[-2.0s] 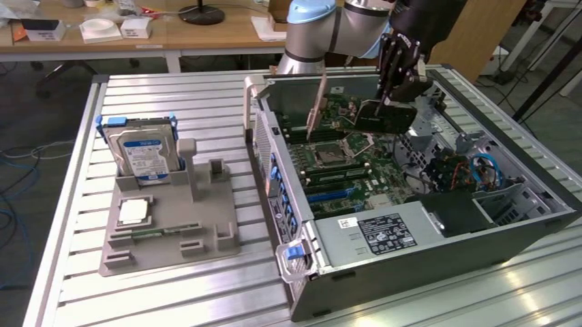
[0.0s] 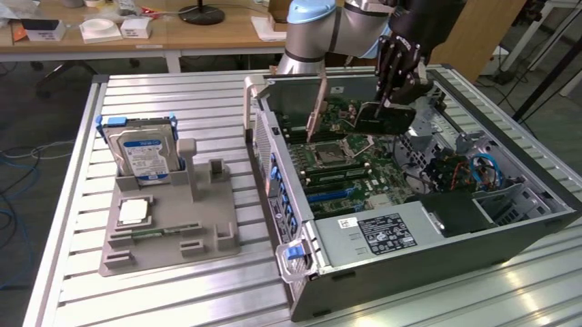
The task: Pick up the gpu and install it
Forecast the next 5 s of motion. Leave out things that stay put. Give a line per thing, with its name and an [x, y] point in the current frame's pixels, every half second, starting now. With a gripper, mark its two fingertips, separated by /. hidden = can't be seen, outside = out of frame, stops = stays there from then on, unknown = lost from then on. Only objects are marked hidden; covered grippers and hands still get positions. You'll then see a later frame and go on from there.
graphics card with black heatsink: [362, 116] [361, 118] [361, 119] [361, 119] [360, 120] [360, 120] [360, 121] [360, 122] [360, 122] [359, 125] [358, 128]

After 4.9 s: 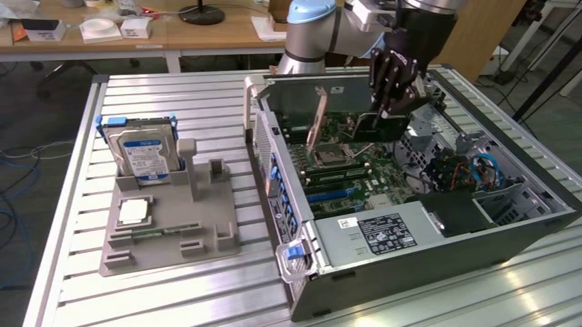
graphics card with black heatsink: [358, 127] [358, 131] [357, 134] [357, 136] [357, 138] [355, 141] [353, 144] [351, 147] [350, 150] [349, 154] [347, 157]
gripper: [373, 121]/[377, 127] [372, 124]/[376, 130] [372, 126]/[376, 133] [372, 128]/[376, 135] [371, 131]/[375, 138] [369, 135]/[373, 142] [367, 139]/[371, 145] [364, 142]/[368, 149] [363, 145]/[367, 152] [361, 149]/[365, 155] [360, 152]/[364, 159]

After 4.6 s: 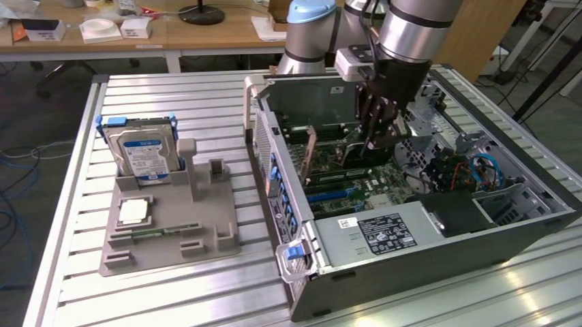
graphics card with black heatsink: [348, 154] [347, 158] [345, 161] [343, 164] [342, 166] [342, 167] [341, 168] [339, 170] [336, 173] stops
gripper: [361, 149]/[365, 156] [359, 153]/[363, 159] [356, 157]/[360, 163] [353, 161]/[357, 167] [352, 163]/[355, 170] [351, 164]/[355, 170] [351, 164]/[355, 170] [349, 166]/[353, 173] [345, 168]/[349, 174] stops

